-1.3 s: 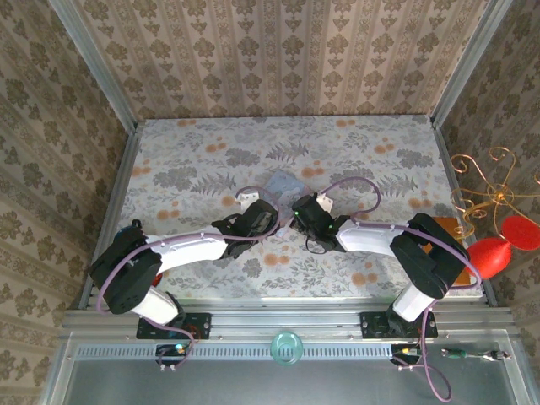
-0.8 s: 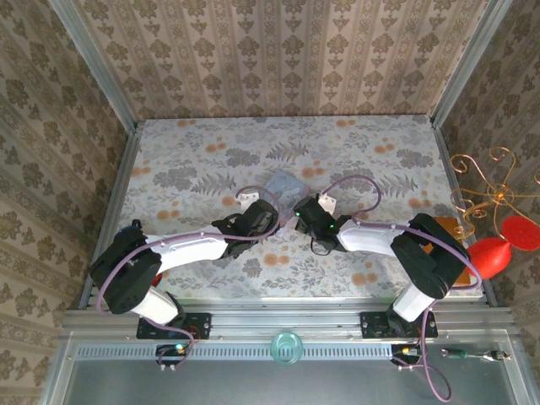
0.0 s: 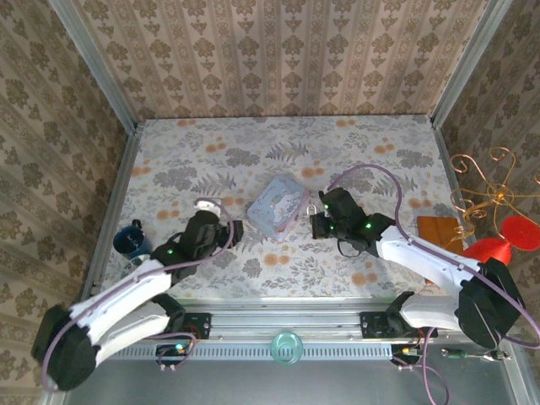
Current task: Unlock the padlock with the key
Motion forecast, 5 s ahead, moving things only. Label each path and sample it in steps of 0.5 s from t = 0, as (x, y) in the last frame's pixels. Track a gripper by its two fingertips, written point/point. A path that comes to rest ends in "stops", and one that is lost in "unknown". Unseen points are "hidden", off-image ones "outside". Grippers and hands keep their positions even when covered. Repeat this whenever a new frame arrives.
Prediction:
small black padlock: (314, 215) (327, 237) (338, 255) stops
robot's left gripper: (219, 222)/(239, 223) (205, 226)/(225, 229) (205, 228)/(225, 230) (203, 228)/(224, 230) (198, 226)/(220, 227) (171, 199)/(204, 199) (163, 202)/(193, 205) (159, 199)/(189, 199) (158, 192)/(188, 190) stops
robot's right gripper: (316, 221)/(316, 221) (336, 246)/(337, 246) (344, 255)/(344, 255) (342, 256)/(354, 255) (331, 235)/(350, 233) (325, 208)/(354, 196) (348, 203)/(377, 194) (358, 190)/(386, 185) (350, 189)/(376, 182) (352, 194)/(378, 189) (358, 187)/(386, 185)

